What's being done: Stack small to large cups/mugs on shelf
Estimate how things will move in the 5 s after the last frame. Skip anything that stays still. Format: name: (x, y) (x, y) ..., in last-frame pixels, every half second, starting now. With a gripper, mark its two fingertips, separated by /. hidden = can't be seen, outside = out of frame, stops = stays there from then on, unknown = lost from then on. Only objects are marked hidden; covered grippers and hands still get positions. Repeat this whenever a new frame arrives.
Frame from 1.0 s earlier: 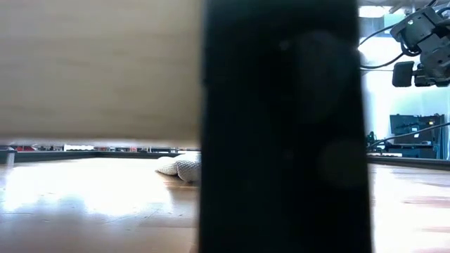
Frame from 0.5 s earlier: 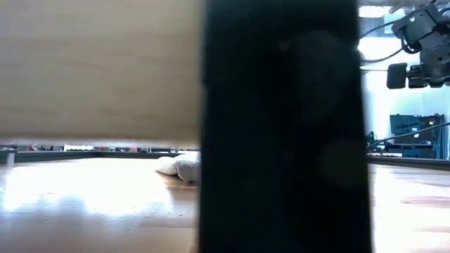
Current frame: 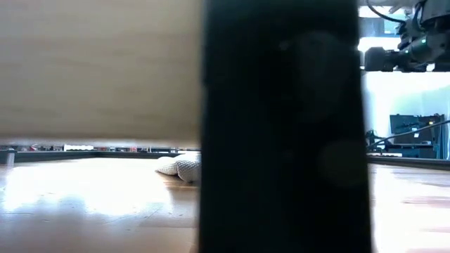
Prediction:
robot's left gripper: (78, 49)/(84, 51) (124, 44)/(129, 45) (128, 50)/(133, 51) (127, 53)/(131, 54) (104, 73)/(109, 74) (98, 85)/(103, 85) (99, 81)/(103, 81) (105, 84)/(109, 84) (100, 84)/(105, 85) stops
robot's right gripper: (383, 69)/(397, 69) (376, 76)/(388, 76) (380, 78)/(393, 77) (390, 84)/(404, 84) (385, 86)/(398, 86) (367, 88)/(378, 88) (360, 87)/(370, 87) (358, 86)/(367, 86) (367, 90)/(378, 88) stops

